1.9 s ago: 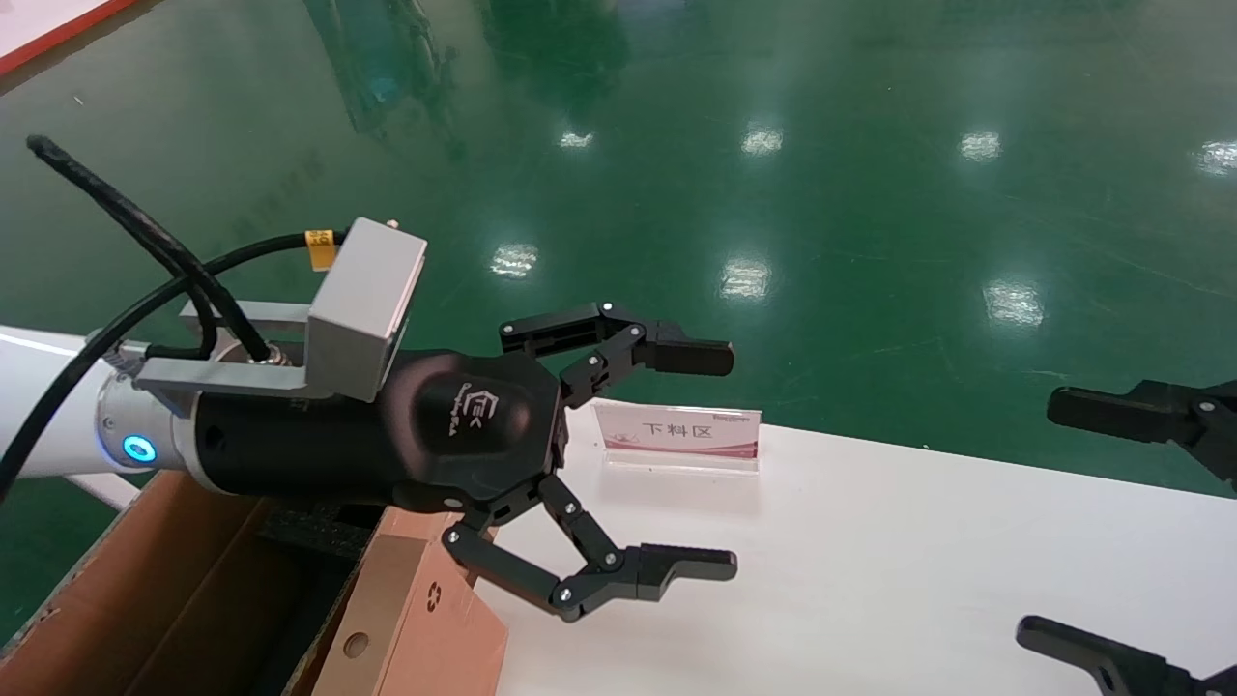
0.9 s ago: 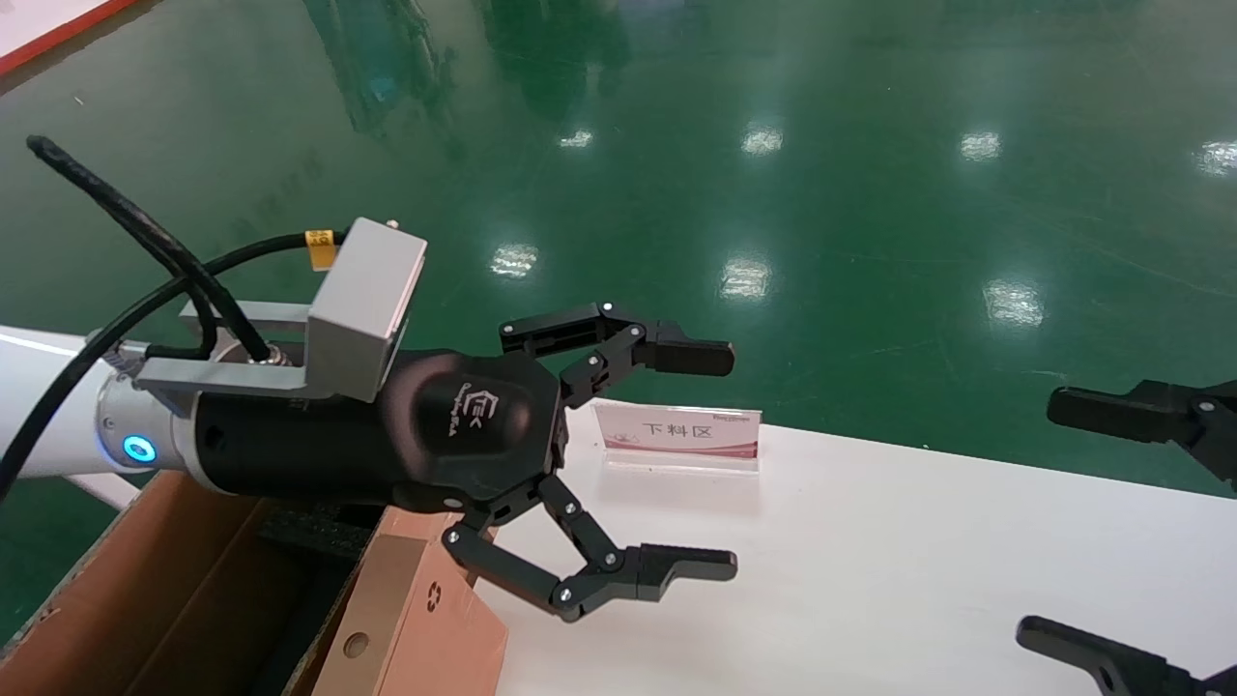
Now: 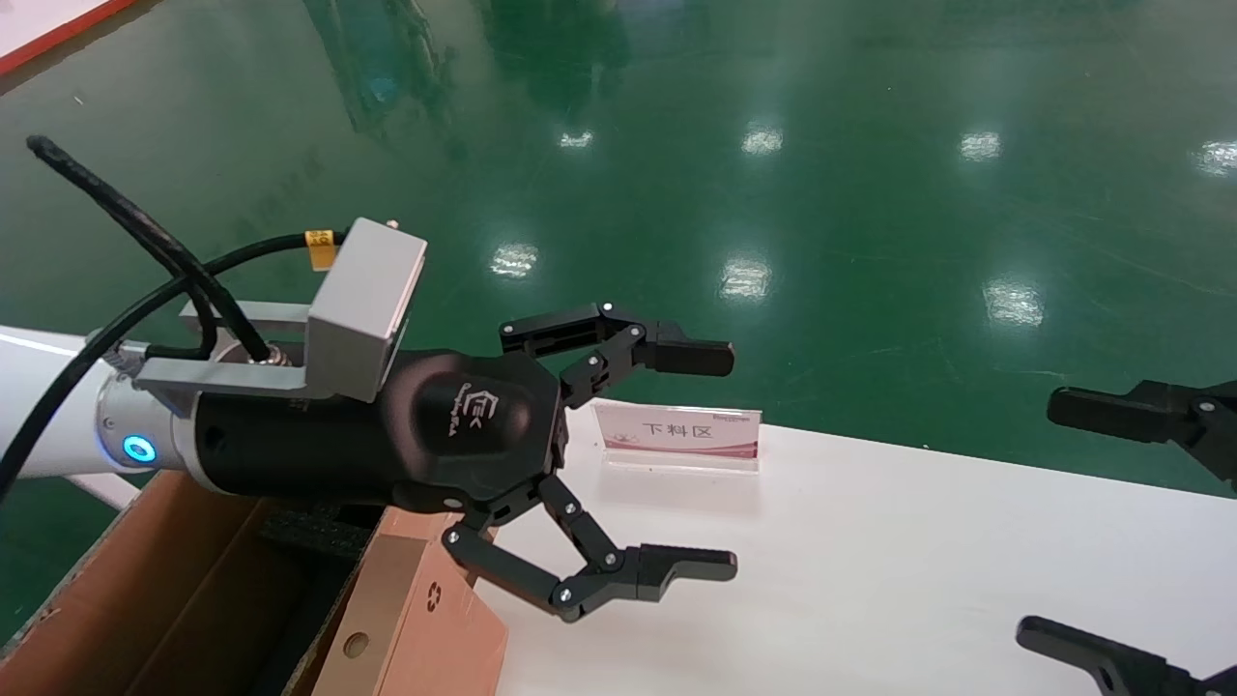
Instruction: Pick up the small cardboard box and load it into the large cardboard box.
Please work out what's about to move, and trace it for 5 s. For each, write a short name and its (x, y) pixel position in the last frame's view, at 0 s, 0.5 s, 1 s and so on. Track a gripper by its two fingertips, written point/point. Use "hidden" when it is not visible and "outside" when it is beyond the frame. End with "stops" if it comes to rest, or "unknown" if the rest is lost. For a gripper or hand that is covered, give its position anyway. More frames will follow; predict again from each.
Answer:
robot's left gripper: (724, 569)/(729, 392) (719, 589)/(727, 420) (654, 619)/(662, 497) (577, 594)/(567, 501) (506, 566)/(475, 488) (429, 567)/(380, 494) (412, 626)/(350, 564) (411, 679)/(344, 623) outside/(339, 657) outside/(338, 671) outside/(338, 676)

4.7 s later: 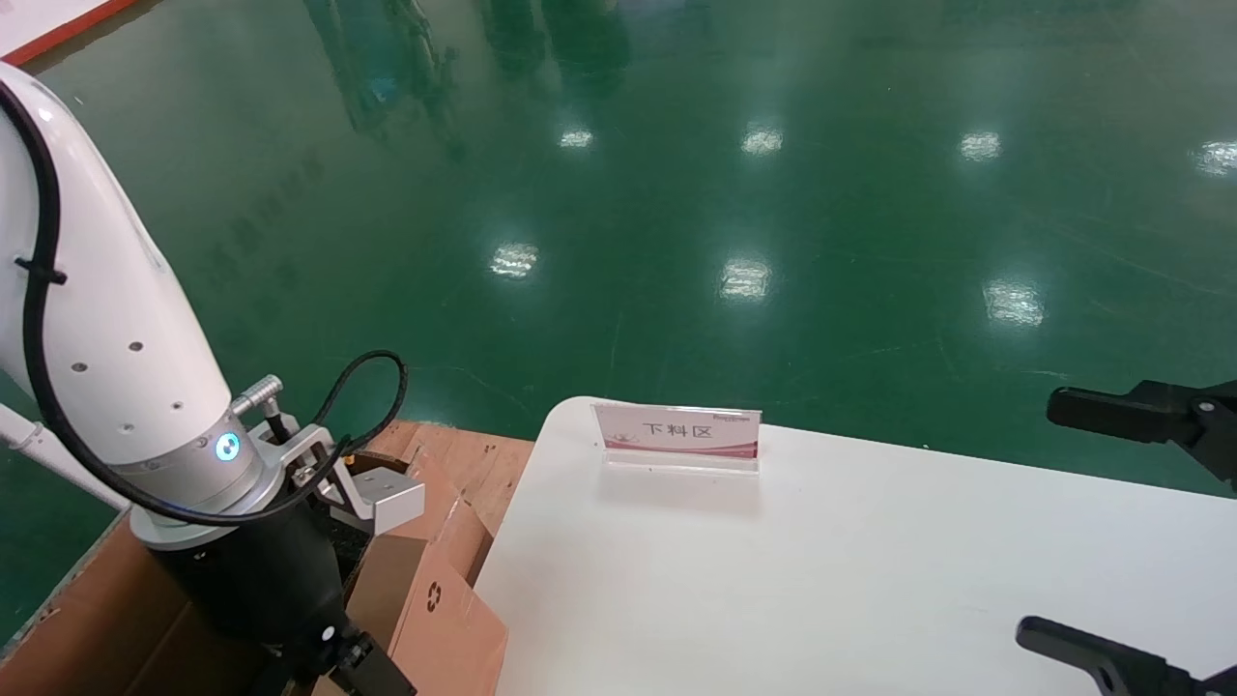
small cardboard box: (404, 665) (409, 666) (414, 667) (444, 623) (446, 429) (399, 319) (297, 314) (155, 419) (126, 515) (113, 585) (124, 616)
robot's left gripper: outside/(337, 673) outside/(341, 678) outside/(353, 687) (418, 685)/(389, 657) (427, 501)/(405, 478) (368, 362)/(343, 338) (296, 390)/(268, 364) (129, 469)/(96, 439) (54, 549)/(24, 520) (29, 627)/(5, 600) (37, 669)/(17, 643)
robot's right gripper: (1031, 634)/(1052, 401) (1029, 630)/(1050, 402) (1009, 596)/(1028, 419) (990, 542)/(1001, 453) (987, 505)/(990, 484) (987, 499)/(989, 489) (987, 507)/(990, 482) (991, 546)/(1003, 450) (1012, 603)/(1032, 416) (1029, 631)/(1051, 402) (1031, 633)/(1052, 401)

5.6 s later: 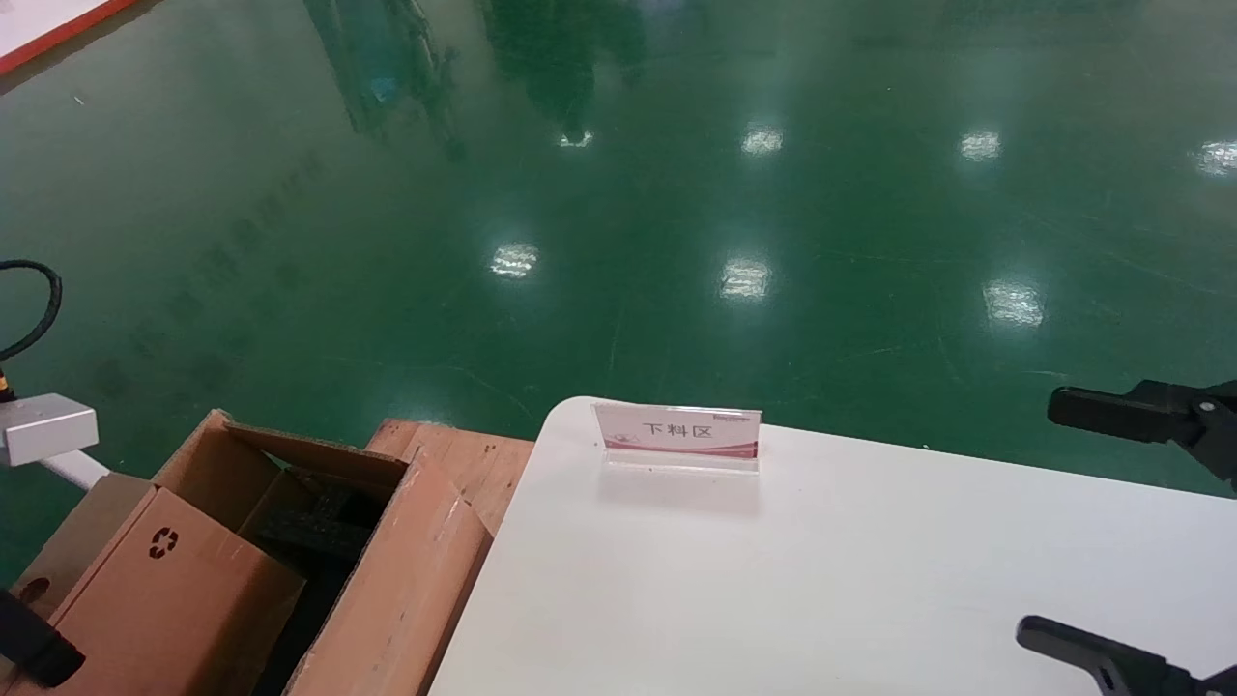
small cardboard box: (133, 623) (112, 610) (105, 593) (111, 585) (116, 591) (118, 609) (125, 620) (132, 628) (194, 636) (226, 643) (247, 650)
robot's left gripper: (72, 666)/(52, 645) (59, 644)/(37, 625) (56, 620)/(32, 601) (64, 610)/(41, 590) (70, 618)/(47, 598) (76, 634)/(54, 615) (87, 650)/(65, 632) (98, 657)/(75, 640) (105, 660)/(77, 641) (127, 639)/(84, 608) (201, 546)/(161, 499)

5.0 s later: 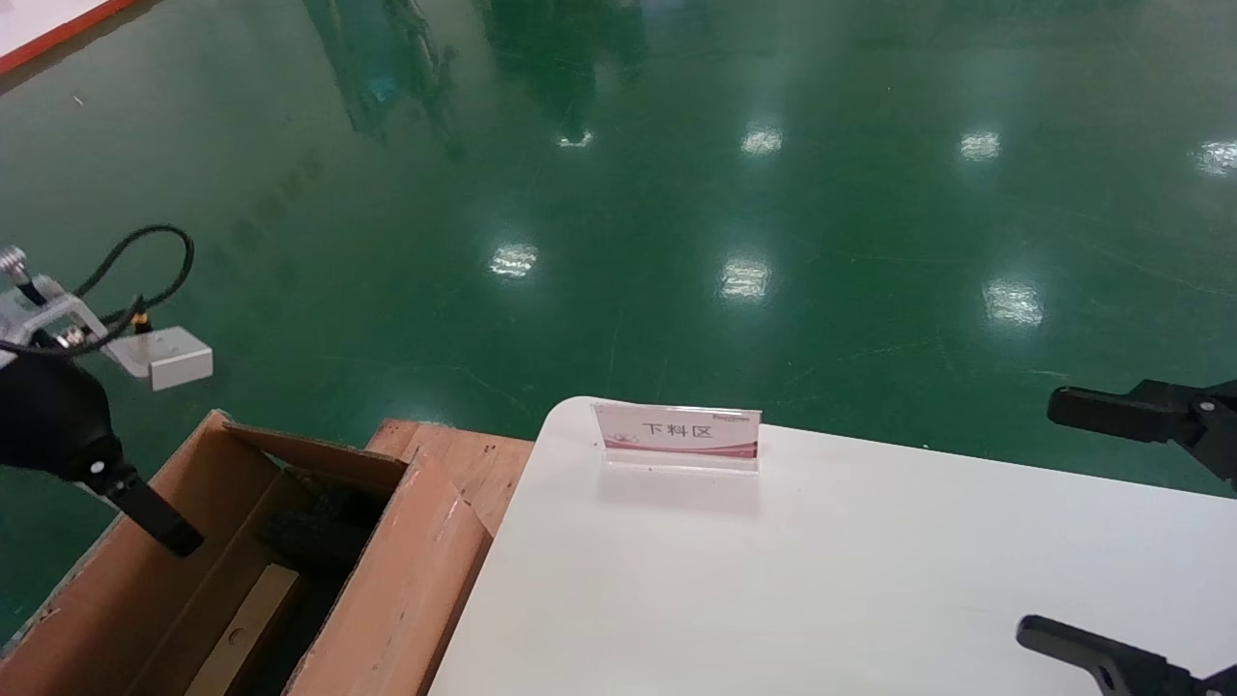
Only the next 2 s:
robot's left gripper: (201, 546)/(161, 499) (276, 502)/(262, 437) (312, 499)/(303, 430) (387, 507)/(384, 432) (468, 523)/(472, 440)

